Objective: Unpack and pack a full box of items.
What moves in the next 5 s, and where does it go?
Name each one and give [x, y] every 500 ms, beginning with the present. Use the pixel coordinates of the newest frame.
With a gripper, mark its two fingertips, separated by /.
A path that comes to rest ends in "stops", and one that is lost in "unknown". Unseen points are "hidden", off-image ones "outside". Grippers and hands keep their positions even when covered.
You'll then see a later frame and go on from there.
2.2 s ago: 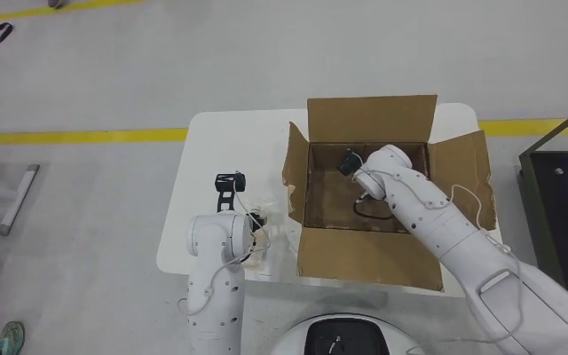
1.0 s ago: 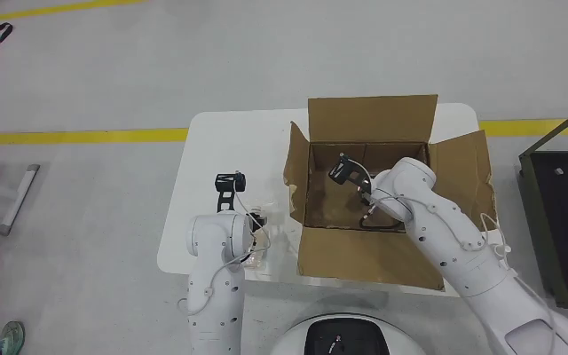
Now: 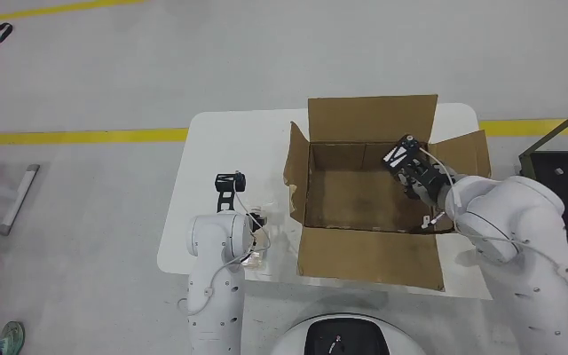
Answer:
open cardboard box: [369, 188] [369, 188] [369, 188] [369, 188] [369, 188] [364, 189] [361, 189] stops
round metal flange: [400, 167] [441, 149] [466, 138] hidden hidden hidden hidden hidden hidden hidden hidden
robot's right gripper: [403, 175]/[409, 170] [413, 161]/[420, 155] [511, 144]/[521, 140] [509, 196]/[518, 194] [480, 210]/[487, 207] [462, 216]/[468, 214] [457, 222]/[463, 219] [453, 223]/[464, 219] [453, 217]/[474, 209] [505, 158]/[505, 158] [488, 151]/[489, 151]

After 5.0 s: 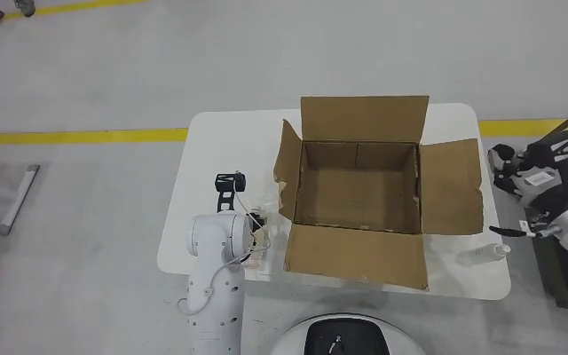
open cardboard box: [358, 187] [358, 187] [358, 187] [358, 187] [358, 187] [358, 187] [358, 187] [354, 185] [352, 175] [351, 170] [351, 170]
robot's left gripper: [218, 220]/[269, 220] [218, 220]/[269, 220] [220, 216]/[270, 225] [224, 212]/[271, 233] stops
robot's right gripper: [488, 151]/[489, 151] [450, 162]/[450, 161] [450, 161]/[451, 161] [450, 161]/[451, 161] [492, 144]/[492, 144] [491, 174]/[523, 166] [444, 202]/[482, 190] [447, 184]/[449, 183] [446, 164]/[446, 164] [442, 163]/[452, 163] [505, 136]/[565, 113]

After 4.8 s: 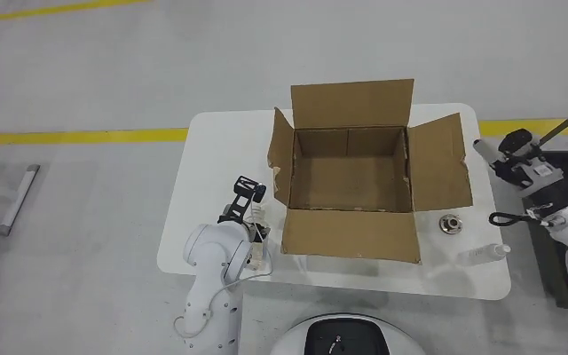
clear plastic bottle: [254, 237] [254, 237] [254, 237] [255, 237] [255, 236] [255, 235] [249, 232] [244, 228] [240, 216] [242, 210] [236, 204]
robot's left gripper: [224, 212]/[271, 233] [224, 211]/[271, 233] [230, 218]/[275, 238] [235, 223]/[278, 244] [232, 231]/[275, 247] [229, 236]/[271, 249] [241, 240]/[264, 246] [237, 232]/[260, 236] [230, 216]/[254, 219] [235, 212]/[259, 216] [235, 212]/[259, 216]
robot's right gripper: [473, 145]/[512, 137] [491, 147]/[566, 111] [493, 138]/[494, 137] [481, 145]/[481, 145] [476, 147]/[476, 147] [476, 147]/[477, 147] [477, 146]/[478, 146] [495, 138]/[540, 127] [463, 164]/[488, 173] [437, 175]/[455, 180] [438, 180]/[438, 180]

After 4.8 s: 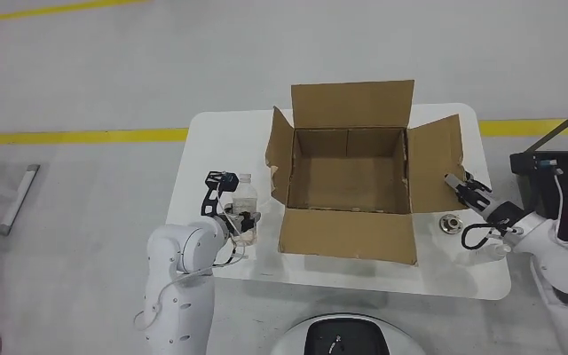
open cardboard box: [350, 171] [339, 181] [342, 189] [338, 192] [334, 194] [328, 198] [324, 200] [322, 201] [320, 201] [314, 201] [313, 201]
clear plastic bottle: [244, 210] [224, 194] [254, 170] [298, 164] [313, 170] [321, 177] [320, 185] [314, 195] [303, 204] [296, 209] [290, 216]
robot's left gripper: [235, 212]/[259, 216] [214, 197]/[241, 199] [245, 170]/[274, 180] [298, 167]/[325, 181] [298, 167]/[325, 181] [312, 178]/[339, 189] [312, 194]/[336, 198] [308, 202]/[332, 203] [295, 211]/[316, 206] [288, 215]/[310, 209] [274, 218]/[314, 205]
robot's right gripper: [445, 176]/[445, 176] [433, 192]/[433, 192] [438, 192]/[438, 192] [434, 197]/[435, 197] [435, 198]/[435, 198] [419, 201]/[419, 201] [417, 202]/[417, 202] [415, 201]/[416, 201] [415, 198]/[415, 197] [408, 198]/[408, 198] [406, 199]/[406, 199]

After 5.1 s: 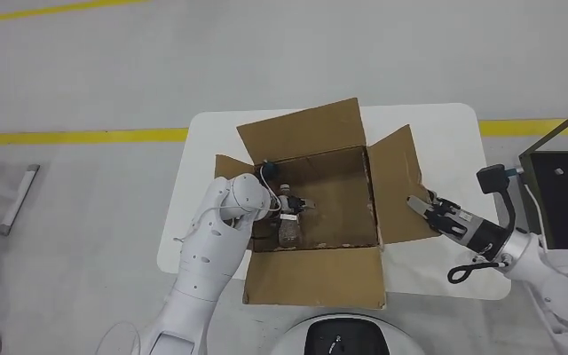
robot's left gripper: [274, 218]/[315, 204] [285, 207]/[331, 207] [291, 194]/[340, 200] [260, 159]/[315, 166] [221, 169]/[276, 168] stops
robot's right gripper: [406, 199]/[406, 199] [404, 203]/[415, 201] [442, 180]/[474, 169] [471, 166]/[483, 158] [456, 170]/[456, 170] [534, 164]/[535, 163] [561, 182]/[561, 181] [532, 230]/[560, 201] [513, 273]/[553, 226] [492, 270]/[525, 235] [475, 261]/[496, 238]

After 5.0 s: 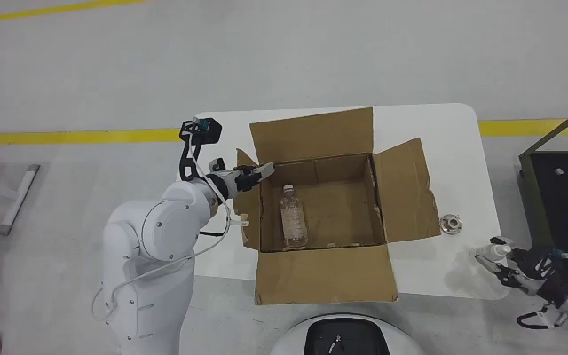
white spray bottle: [489, 254] [494, 240] [510, 205] [484, 203] [473, 196] [400, 194] [356, 212] [348, 205] [327, 207] [318, 211] [315, 215]
robot's left gripper: [221, 169]/[276, 168] [221, 169]/[276, 168] [221, 169]/[276, 168] [221, 169]/[276, 168] [207, 164]/[264, 163] [198, 165]/[256, 164] stops
robot's right gripper: [475, 261]/[496, 238] [481, 246]/[491, 236] [492, 204]/[503, 189] [472, 207]/[483, 192] [455, 197]/[465, 183] [385, 195]/[393, 184] [344, 213]/[352, 205] [341, 208]/[349, 200] [315, 208]/[324, 203] [308, 209]/[317, 206] [305, 215]/[315, 212]

